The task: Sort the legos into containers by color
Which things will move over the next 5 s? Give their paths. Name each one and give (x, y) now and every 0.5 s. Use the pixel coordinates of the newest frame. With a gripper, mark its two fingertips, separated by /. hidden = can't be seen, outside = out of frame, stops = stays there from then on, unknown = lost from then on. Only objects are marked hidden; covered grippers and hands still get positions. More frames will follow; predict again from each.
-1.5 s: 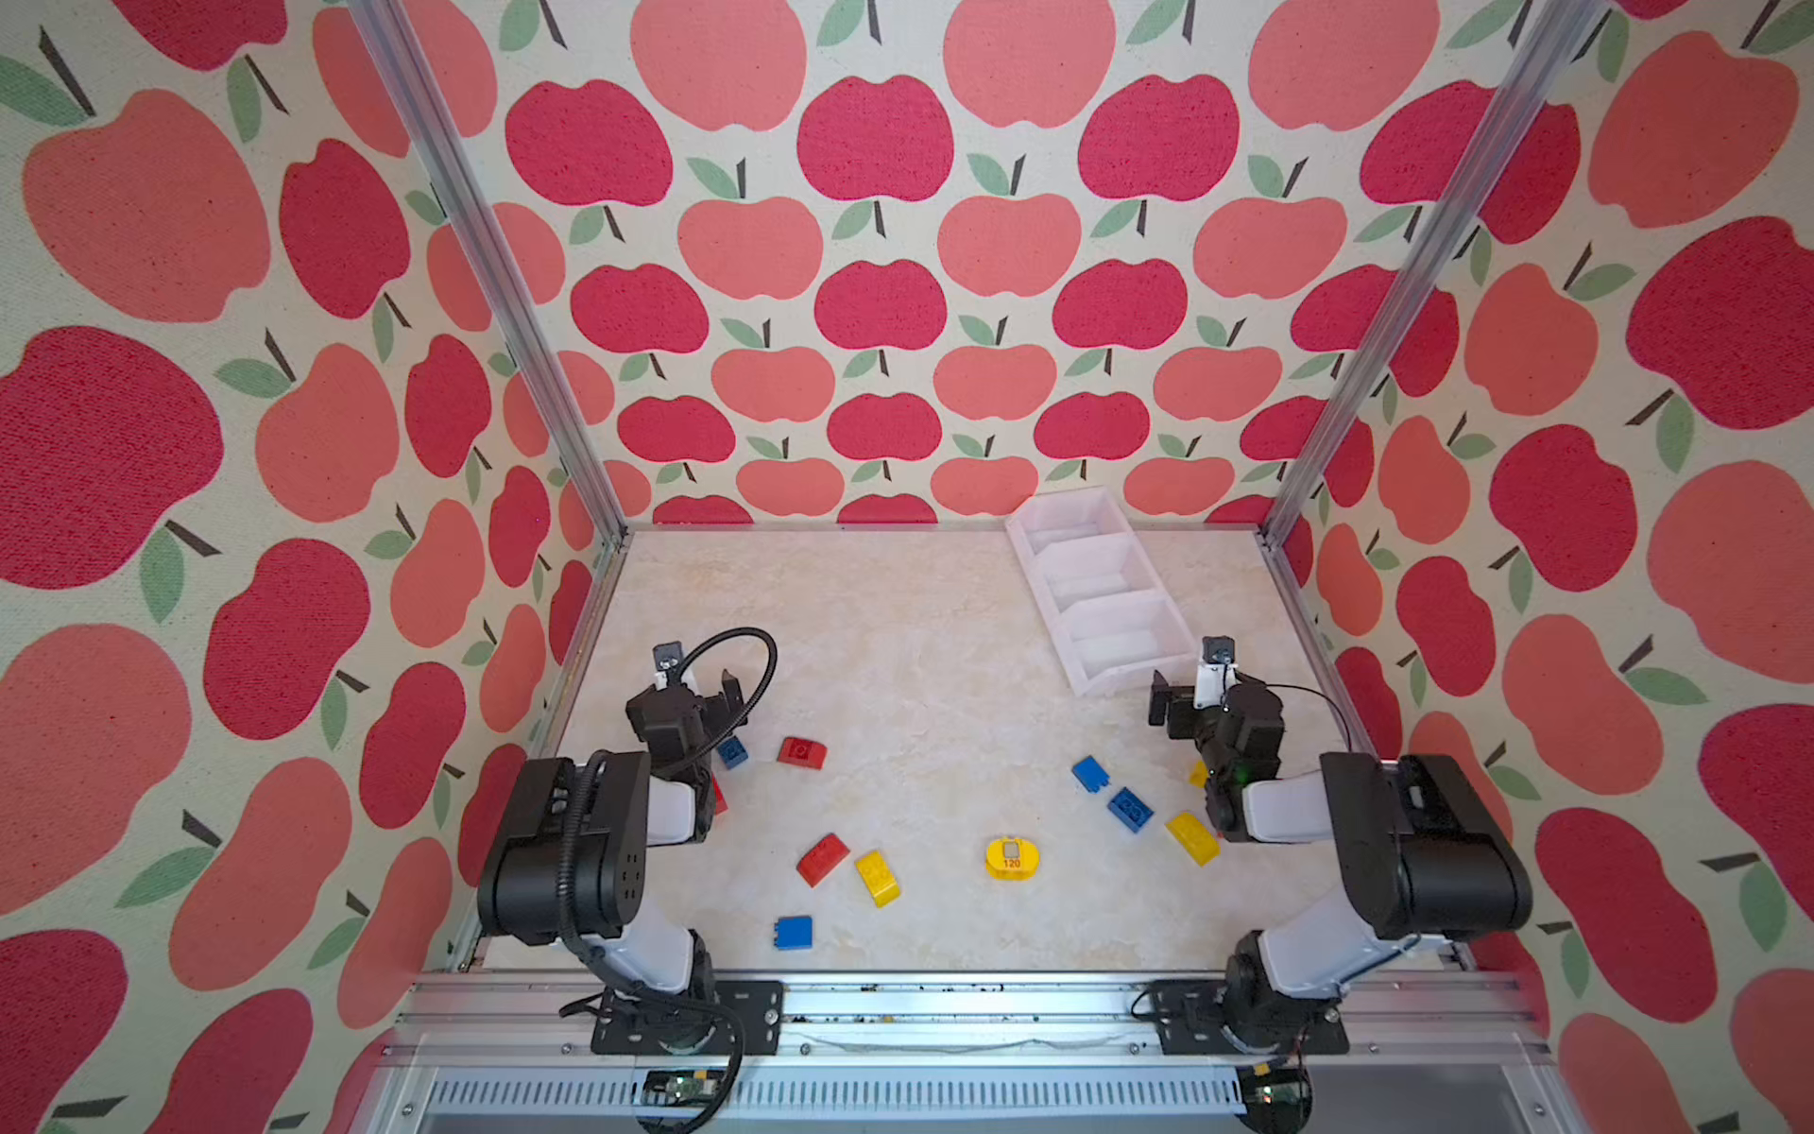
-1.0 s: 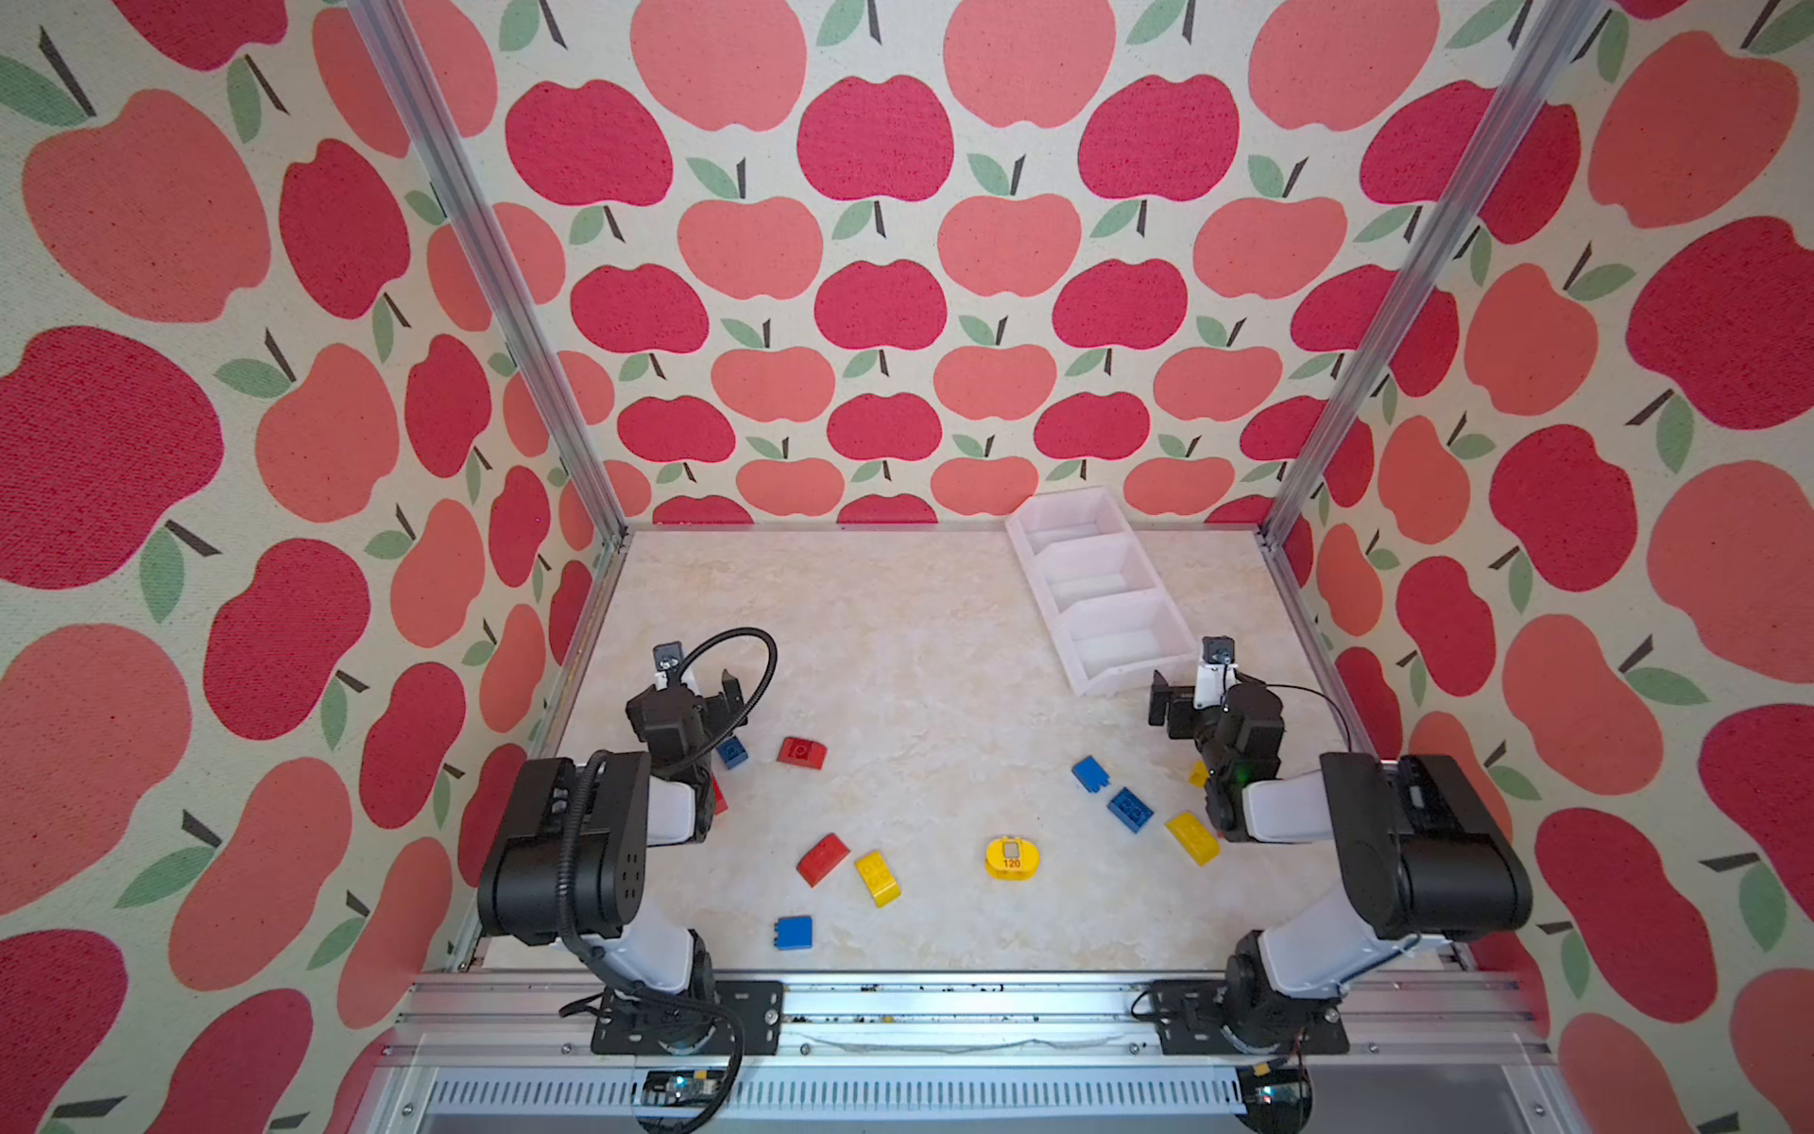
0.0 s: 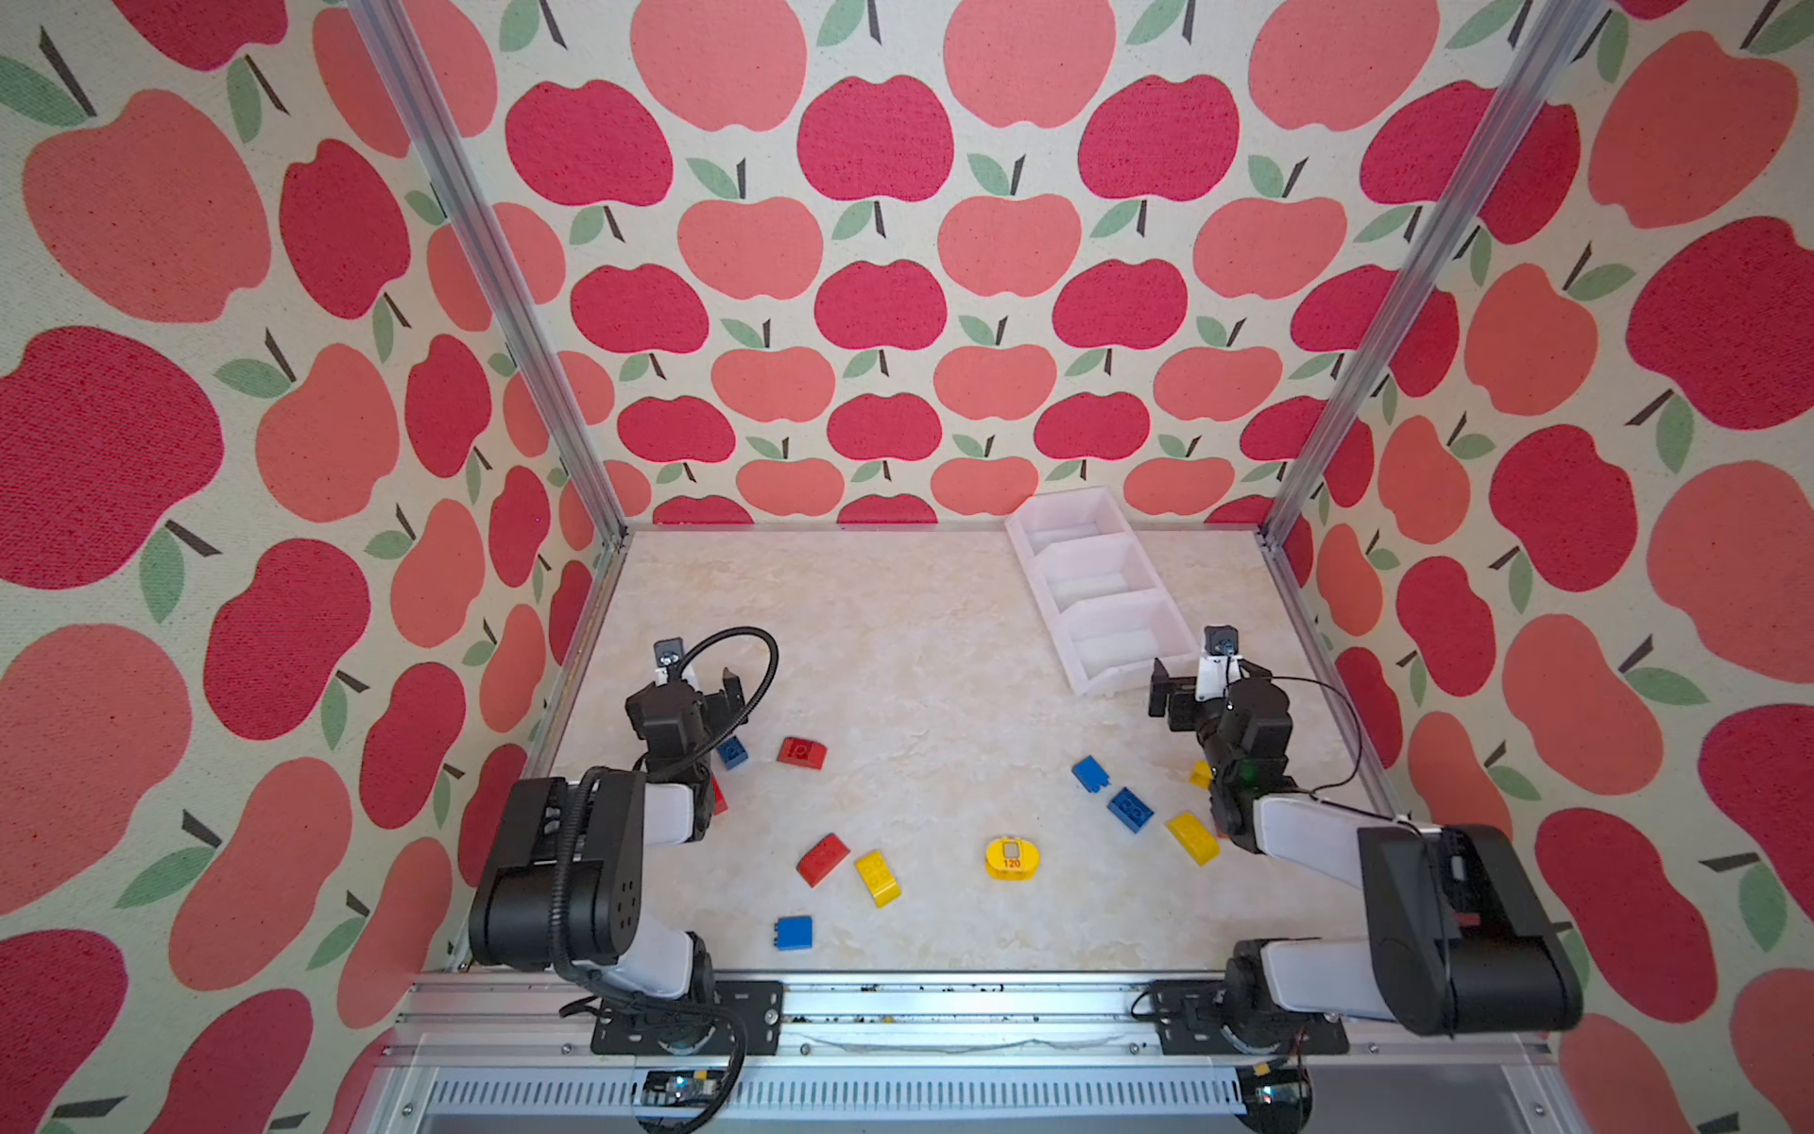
white three-compartment tray: (1103, 590) (1103, 590) (1103, 590) (1100, 590) (1097, 590) (1070, 598) (1035, 608) (1000, 620) (947, 649) (944, 658) (955, 663)
left gripper: (658, 689)/(731, 678) (672, 675)/(745, 663) (686, 661)/(760, 649) (690, 657)/(764, 645) (691, 655)/(765, 644) (691, 655)/(764, 644) (690, 655)/(763, 644) (688, 655)/(762, 644) (680, 661)/(754, 649) stops
right gripper: (1159, 666)/(1239, 666) (1132, 622)/(1197, 642) (1105, 579)/(1156, 617) (1103, 580)/(1139, 610) (1107, 593)/(1127, 607) (1087, 601)/(1104, 611) (1060, 608)/(1077, 616) (1031, 617)/(1048, 622) (978, 641)/(995, 641) (975, 652)/(992, 652) (984, 661)/(1006, 661)

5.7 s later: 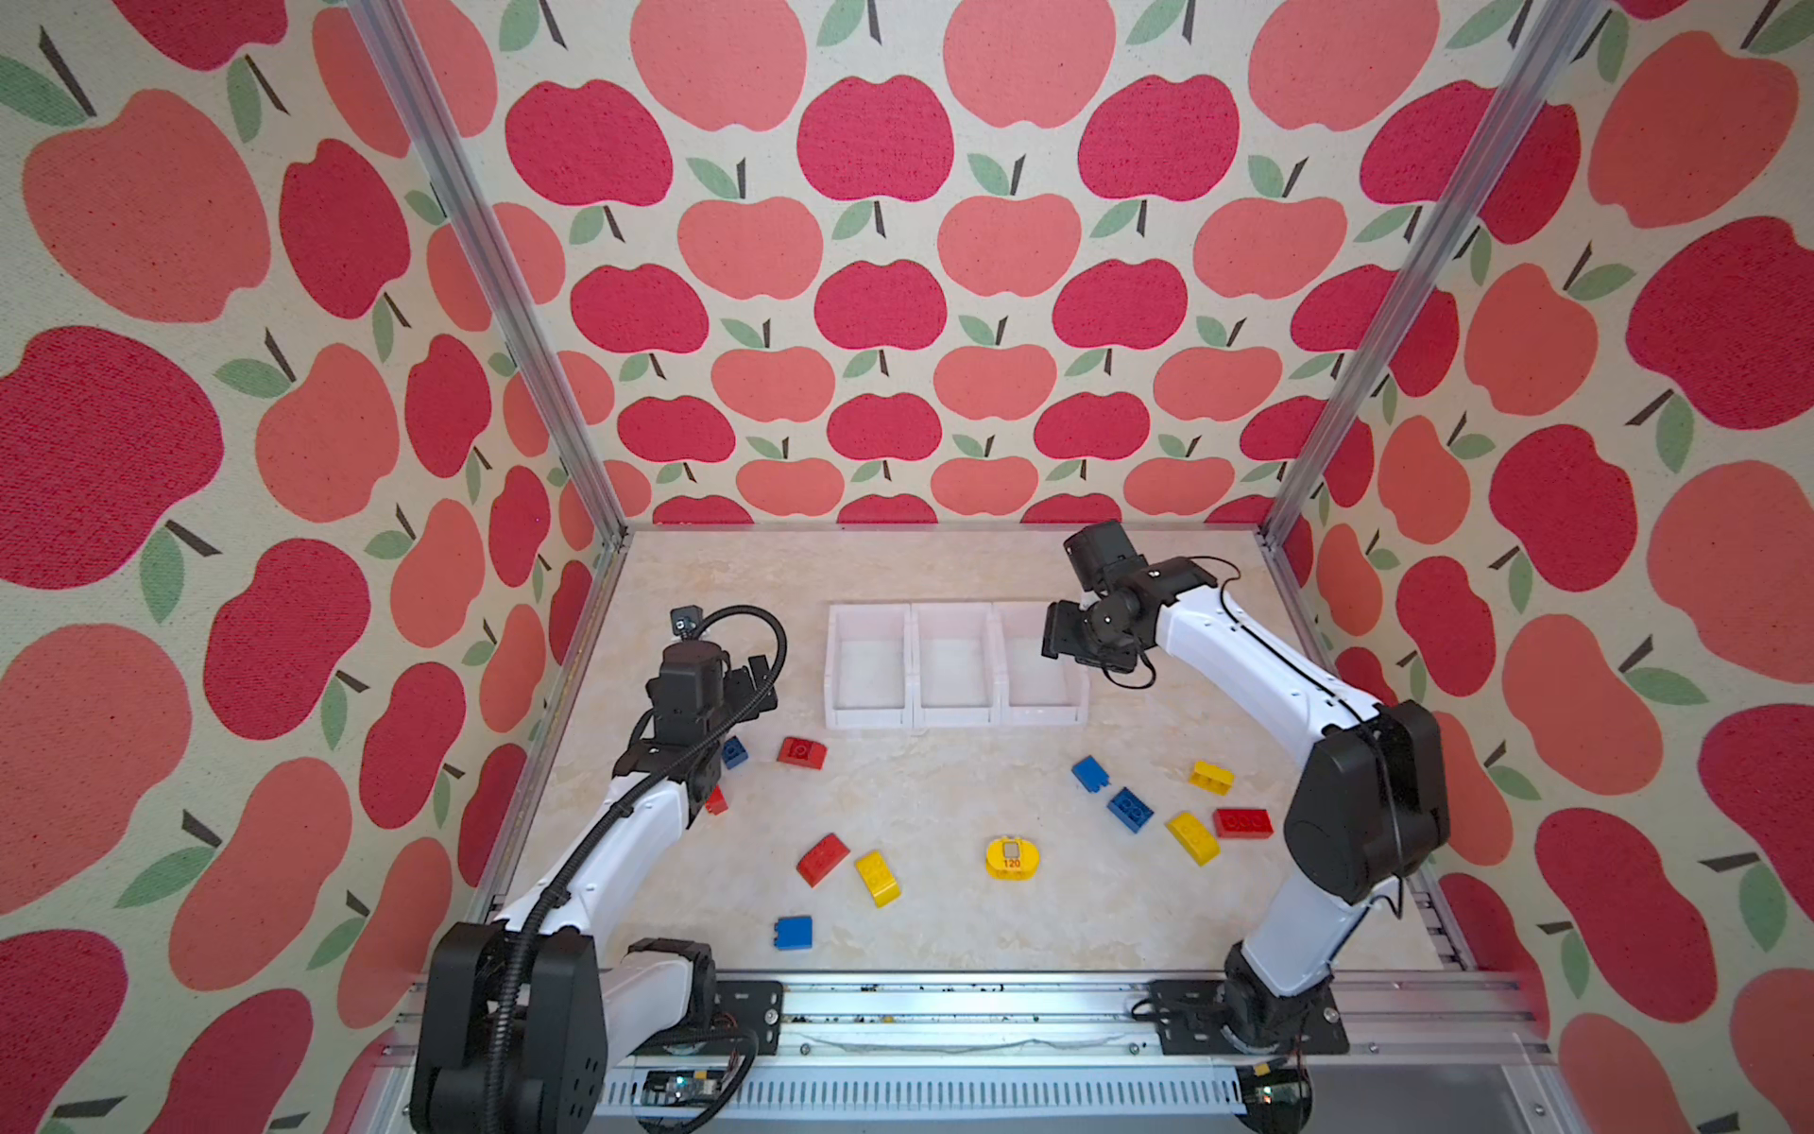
dark blue lego brick: (1128, 808) (1128, 808) (1128, 808) (1128, 808) (1129, 806) (1131, 802) hidden hidden hidden (949, 692) (949, 692)
right gripper: (1049, 655)/(1117, 666) (1093, 730)/(1158, 763) (1111, 777)/(1171, 822) (1112, 788)/(1164, 831) (1116, 790)/(1156, 826) (1106, 771)/(1138, 796) (1034, 693)/(1069, 705) (961, 667)/(1002, 669) (948, 670)/(994, 670) (935, 673)/(987, 671) (947, 673)/(1007, 670)

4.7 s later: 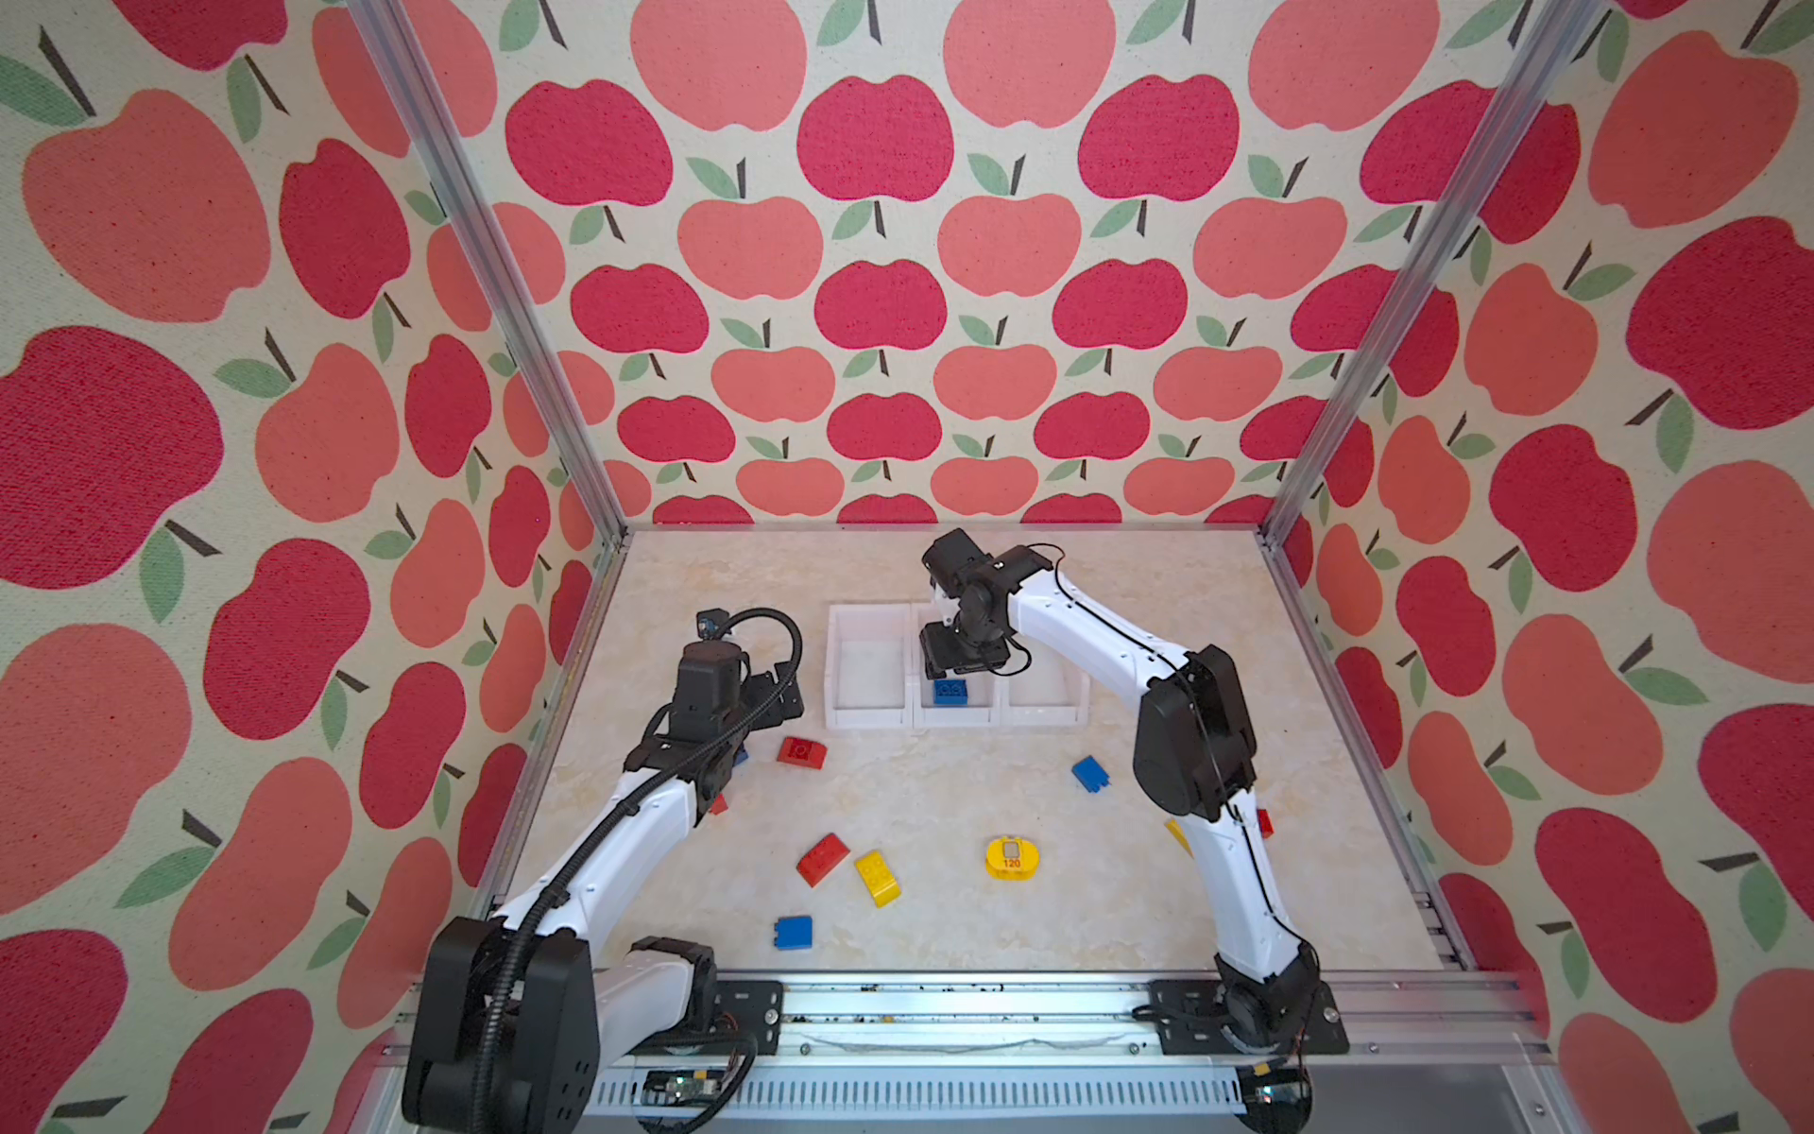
yellow lego brick: hidden hidden (1210, 774) (1210, 774) (1210, 774) (1210, 774) (1210, 774) (1210, 776) (1176, 714) hidden (1028, 669)
right gripper: (930, 675)/(984, 672) (958, 672)/(1023, 669) (1050, 674)/(1120, 686) (1137, 705)/(1207, 729) (1180, 738)/(1249, 766) (1188, 754)/(1256, 780) (1188, 766)/(1246, 787) (1190, 768)/(1235, 786) (1148, 701)/(1190, 714) (1066, 651)/(1108, 659) (1011, 667)/(1055, 667)

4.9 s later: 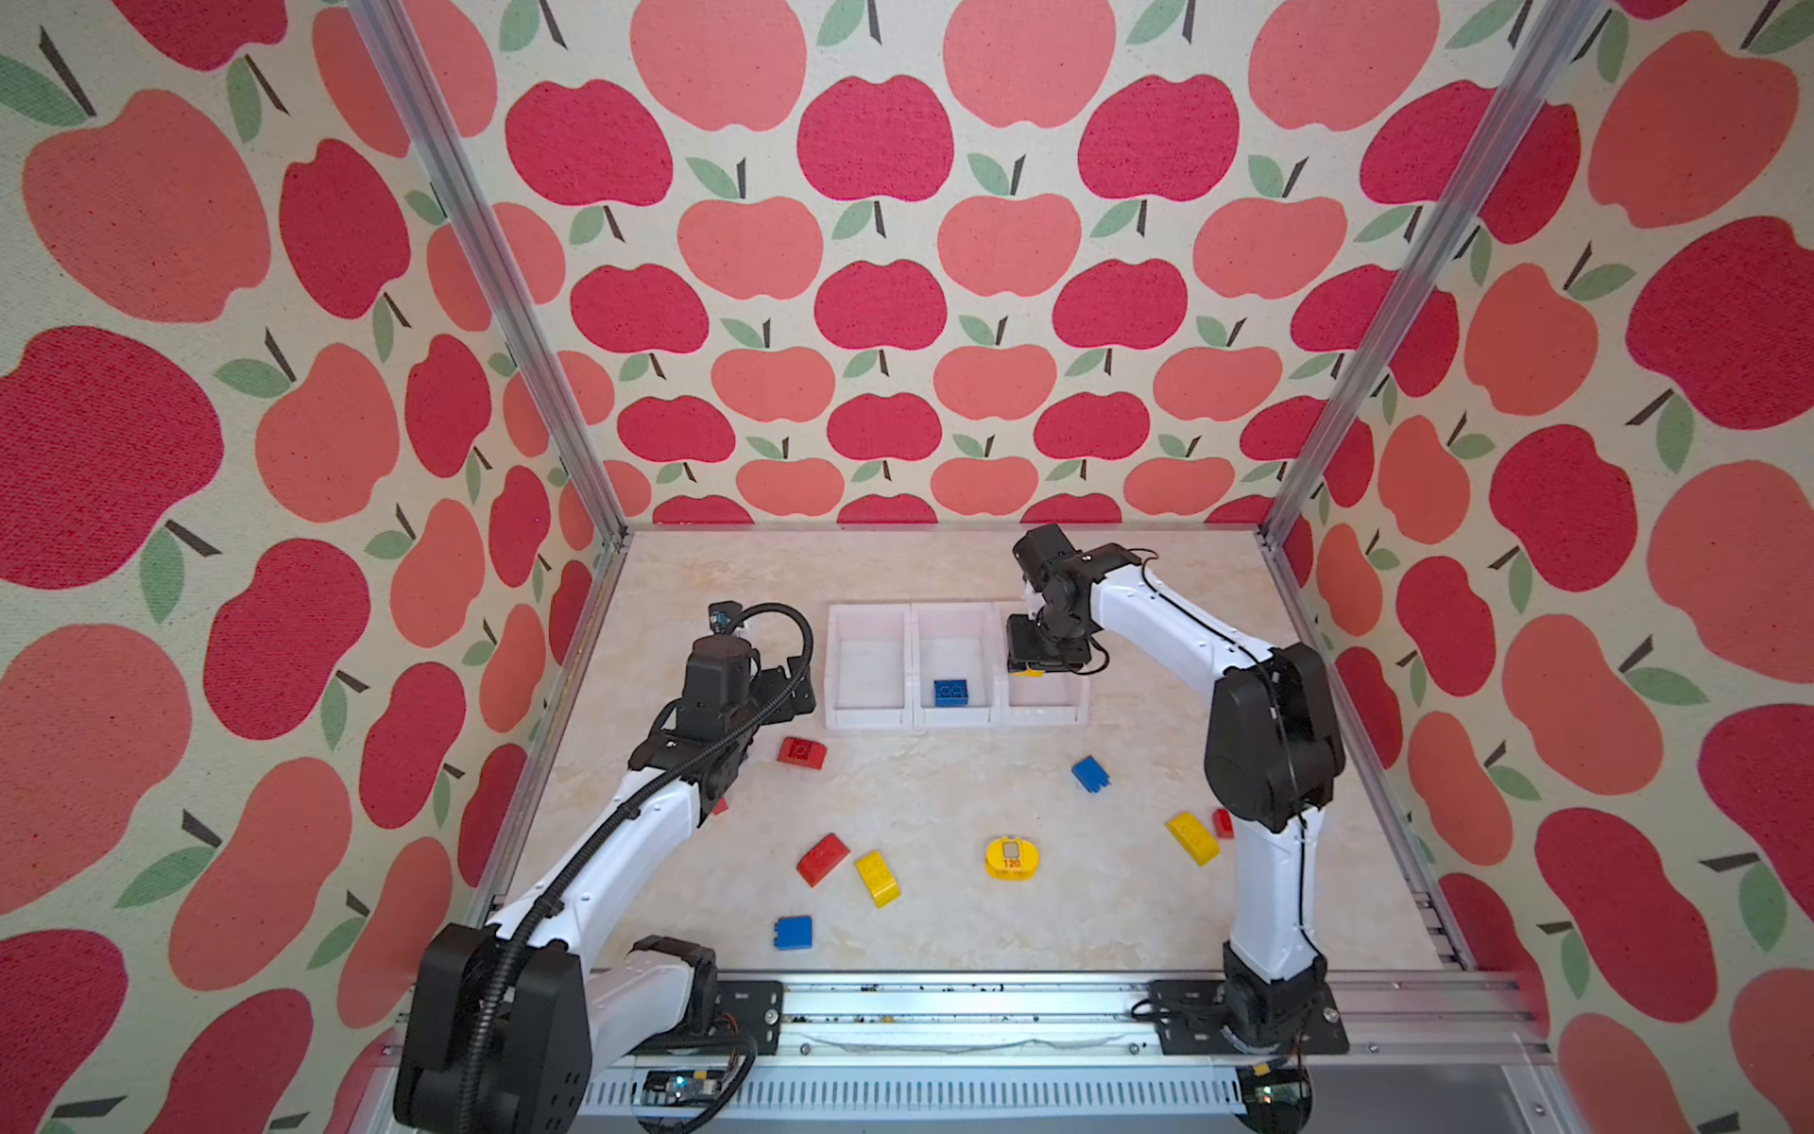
left gripper: (723, 669)/(797, 658) (724, 674)/(797, 664) (745, 701)/(805, 670) (756, 725)/(810, 679) (769, 753)/(817, 697) (780, 768)/(822, 713) (791, 771)/(819, 727) (796, 765)/(810, 736) (785, 751)/(802, 721) (827, 671)/(850, 652) (864, 661)/(893, 653)
right gripper: (1012, 666)/(1054, 666) (1009, 671)/(1061, 671) (1011, 662)/(1073, 662) (1027, 656)/(1094, 658) (1051, 668)/(1119, 675) (1066, 683)/(1134, 689) (1068, 680)/(1136, 689) (1066, 680)/(1134, 689) (1066, 681)/(1134, 689) (1072, 686)/(1140, 698) (1077, 692)/(1145, 704)

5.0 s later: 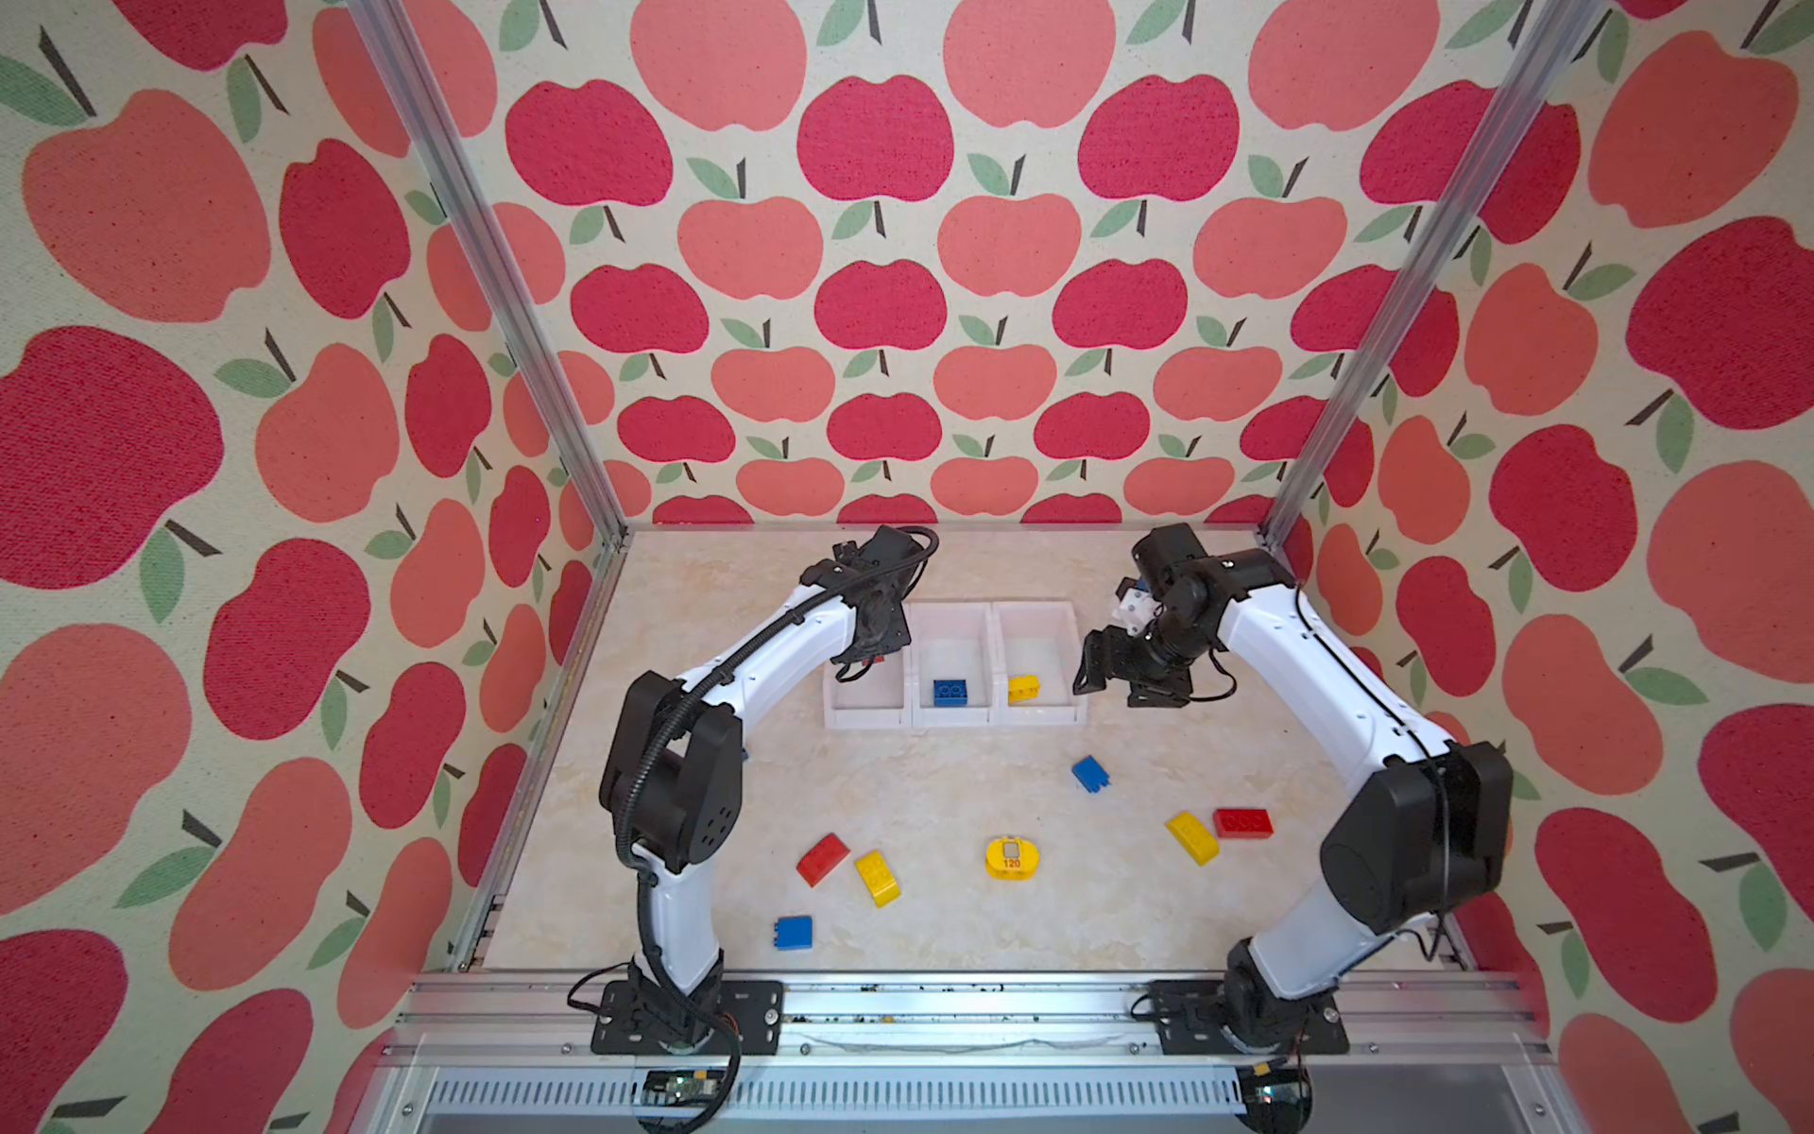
left gripper: (865, 661)/(893, 652) (861, 674)/(895, 668) (856, 675)/(904, 666) (852, 668)/(914, 653) (844, 682)/(906, 659) (836, 694)/(890, 667) (824, 696)/(873, 665) (814, 699)/(862, 668) (807, 708)/(854, 675) (801, 718)/(846, 684) (793, 726)/(838, 692)
right gripper: (1077, 692)/(1145, 703) (1081, 699)/(1149, 711) (1085, 711)/(1152, 721) (1088, 726)/(1151, 733) (1081, 753)/(1128, 748) (1076, 772)/(1116, 760) (1078, 780)/(1108, 764) (1075, 778)/(1101, 761) (1047, 733)/(1073, 718) (984, 682)/(1010, 668) (940, 664)/(965, 650)

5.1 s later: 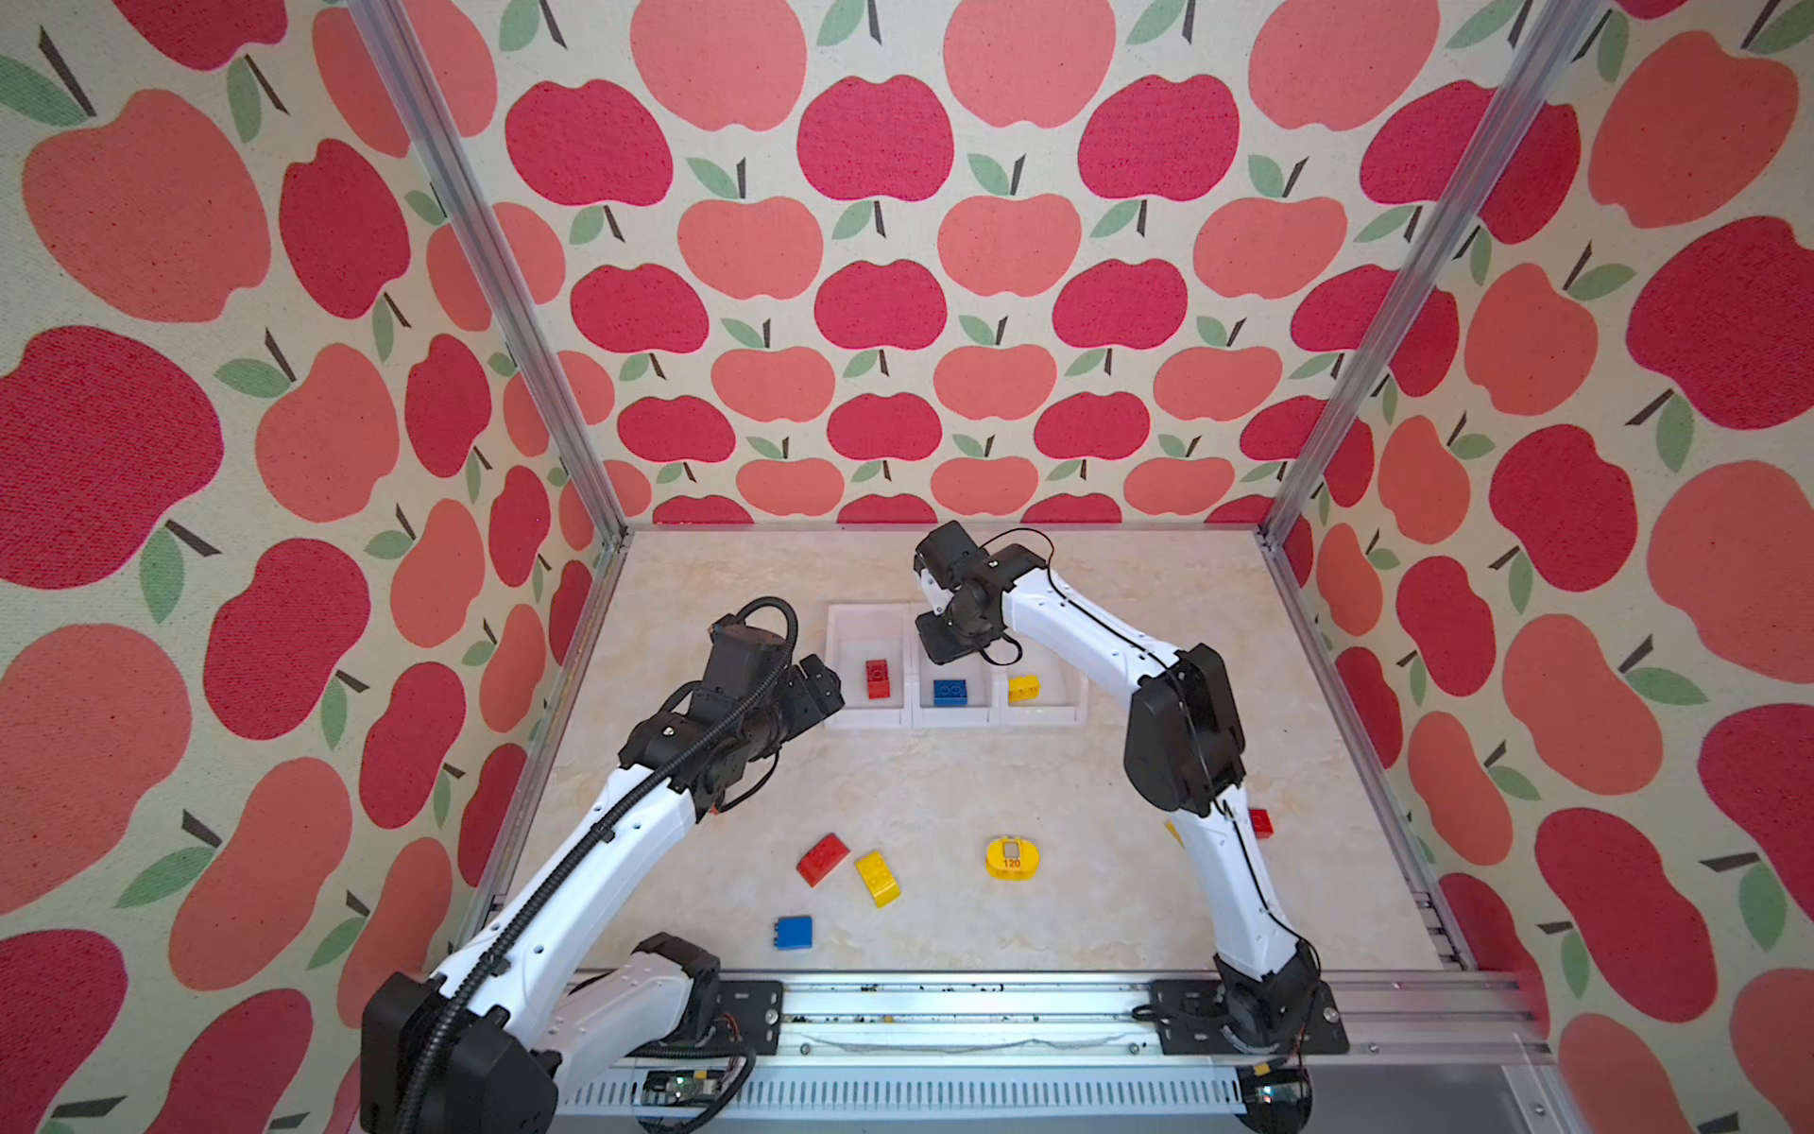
left gripper: (791, 729)/(836, 695) (778, 738)/(826, 701) (756, 756)/(806, 719) (715, 778)/(769, 741) (687, 792)/(748, 757) (669, 800)/(742, 758) (672, 805)/(740, 770) (673, 810)/(736, 777) (688, 801)/(717, 784) (688, 784)/(719, 767) (759, 719)/(788, 706)
right gripper: (930, 661)/(955, 646) (924, 669)/(953, 655) (922, 669)/(960, 655) (927, 660)/(973, 648) (969, 687)/(1020, 676) (1010, 701)/(1061, 692) (1025, 706)/(1076, 700) stops

